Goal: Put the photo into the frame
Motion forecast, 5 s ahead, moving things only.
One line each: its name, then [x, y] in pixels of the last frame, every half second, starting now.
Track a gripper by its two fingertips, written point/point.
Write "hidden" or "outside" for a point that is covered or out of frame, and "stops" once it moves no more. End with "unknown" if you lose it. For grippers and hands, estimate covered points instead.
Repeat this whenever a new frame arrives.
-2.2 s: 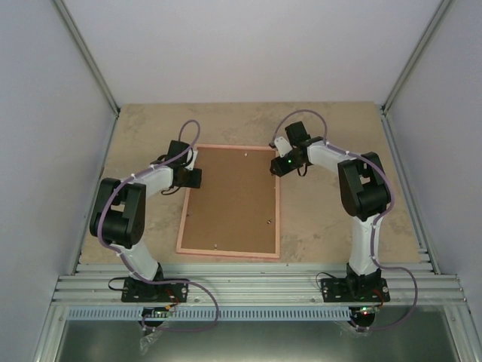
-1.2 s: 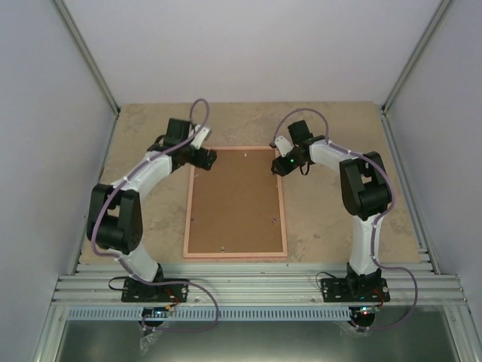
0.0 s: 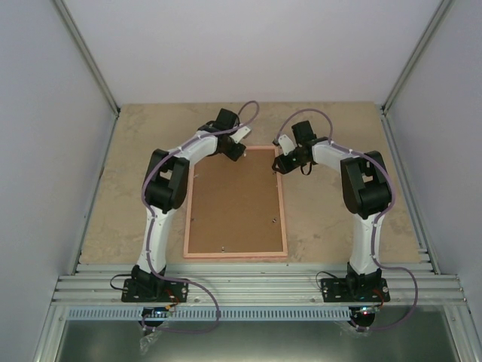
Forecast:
robot's left gripper: [231, 146]/[241, 154] [229, 146]/[241, 155] [237, 146]/[248, 155] [233, 145]/[239, 152] [236, 145]/[249, 156] [235, 146]/[244, 155] [235, 146]/[241, 152] [238, 147]/[241, 151] [233, 142]/[239, 147] [216, 129]/[227, 139] [228, 135]/[234, 147]
robot's right gripper: [274, 168]/[281, 164] [274, 168]/[281, 164] [274, 168]/[280, 164] [274, 167]/[281, 163] [274, 167]/[281, 164] [274, 167]/[281, 163] [275, 167]/[281, 163] [275, 166]/[281, 163] [273, 159]/[279, 155] [268, 144]/[278, 136] [273, 160]/[282, 154]

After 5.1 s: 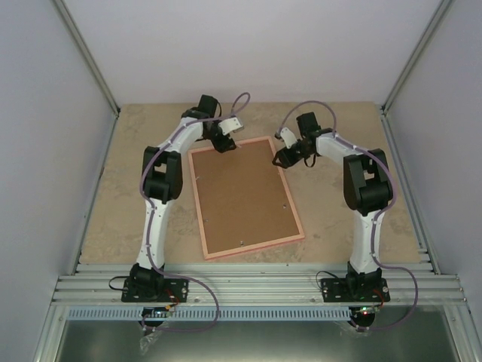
pink picture frame with photo: [242, 195] [242, 195] [242, 195] [239, 191] [236, 187] stops
robot's left gripper: [228, 137]/[234, 148] [235, 141]/[238, 149] [238, 142]/[238, 145] [232, 138]/[234, 142] [210, 140]/[215, 145] [211, 140]/[215, 145] stops
robot's right gripper: [274, 163]/[283, 156] [278, 173]/[285, 168] [278, 172]/[284, 168] [274, 163]/[281, 158] [281, 165]/[295, 155] [277, 187]/[290, 178] [278, 191]/[287, 184] [282, 187]/[286, 184] stops

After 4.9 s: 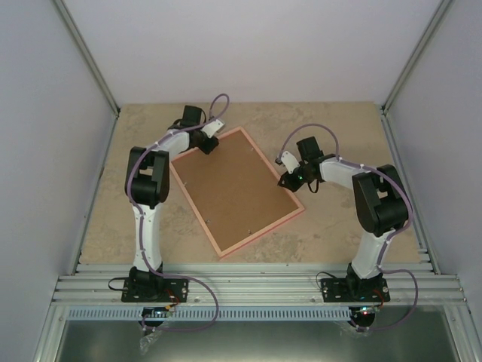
pink picture frame with photo: [233, 186] [241, 186] [241, 186] [241, 186] [242, 187] [243, 188] [244, 189] [244, 189] [245, 188] [248, 187] [252, 186]
robot's left gripper: [212, 140]/[218, 144] [207, 121]/[220, 132] [239, 179]/[247, 196] [279, 216]/[282, 236] [274, 224]/[275, 234] [253, 236]/[252, 242] [251, 238]/[250, 246] [252, 239]/[250, 246] [252, 238]/[251, 246] [252, 237]/[252, 242] [259, 234]/[260, 239]
robot's right gripper: [280, 184]/[284, 181] [288, 182]/[293, 179] [300, 177]/[312, 172] [314, 165]/[330, 159] [314, 166]/[330, 160] [303, 175]/[312, 167] [285, 200]/[287, 190] [286, 207]/[286, 198] [285, 205]/[286, 193] [296, 168]/[311, 154] [301, 178]/[312, 183]

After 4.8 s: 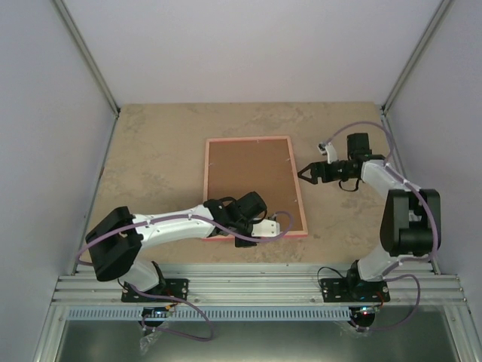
pink picture frame with photo: [252, 186] [252, 187] [255, 184] [270, 162] [281, 117] [284, 96] [273, 120] [260, 138] [258, 140] [260, 143] [260, 144]
robot's left gripper: [259, 233]/[260, 238] [260, 234]/[261, 239] [261, 234]/[262, 239] [263, 204]/[267, 226] [210, 138]/[232, 165] [167, 131]/[196, 144] [188, 146]/[210, 154] [245, 156]/[259, 176] [272, 151]/[282, 163] [286, 161]/[292, 169] [295, 166]/[300, 173]
robot's right gripper: [299, 174]/[313, 172] [295, 179]/[301, 190] [285, 185]/[286, 191] [296, 167]/[297, 170] [318, 103]/[320, 103] [322, 94]/[326, 91] [307, 123]/[308, 123] [295, 136]/[296, 137] [291, 136]/[292, 139] [292, 139]/[293, 142] [292, 140]/[293, 144]

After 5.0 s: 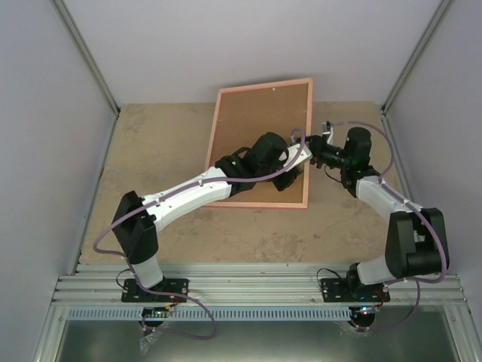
pink picture frame with photo: [261, 144] [257, 140] [257, 141] [260, 141] [263, 137] [260, 141] [266, 121] [272, 101] [254, 128] [252, 162] [250, 171]
robot's left gripper: [296, 165]/[301, 172] [279, 156]/[284, 163] [291, 163]/[295, 169] [299, 162]/[302, 166] [301, 160]/[303, 162] [294, 150]/[304, 160] [225, 115]/[251, 134] [152, 106]/[184, 110] [125, 111]/[156, 108] [119, 112]/[149, 106] [123, 113]/[152, 106]
robot's right gripper: [292, 140]/[293, 144] [291, 138]/[292, 141] [291, 139]/[291, 142] [292, 139]/[292, 143] [295, 137]/[295, 141] [293, 140]/[293, 144] [298, 124]/[300, 125] [301, 108]/[306, 104] [274, 132]/[277, 125] [257, 170]/[257, 163] [253, 191]/[253, 178]

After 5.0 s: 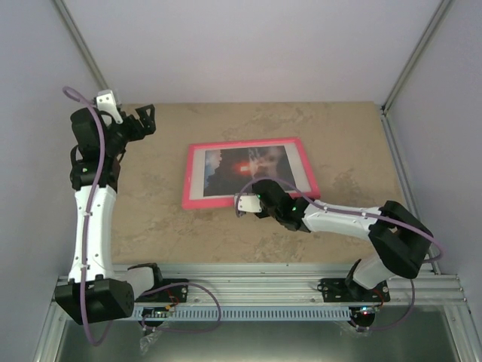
pink picture frame with photo: [249, 172] [249, 177] [249, 178] stops
robot's left gripper: [124, 113]/[152, 107] [129, 116]/[156, 109] [130, 120]/[159, 117] [136, 141]/[165, 142] [175, 163]/[199, 176] [190, 196]/[206, 217] [201, 209]/[212, 234] [195, 199]/[206, 224] [184, 184]/[199, 205] [182, 173]/[202, 191] [179, 177]/[198, 191]
robot's right gripper: [255, 199]/[254, 183] [256, 217]/[254, 193] [254, 216]/[252, 185] [289, 185]/[298, 158] [281, 167]/[291, 146] [267, 140]/[280, 128] [267, 142]/[280, 133] [275, 151]/[285, 144] [294, 180]/[303, 171] [297, 188]/[306, 179] [292, 193]/[299, 184]

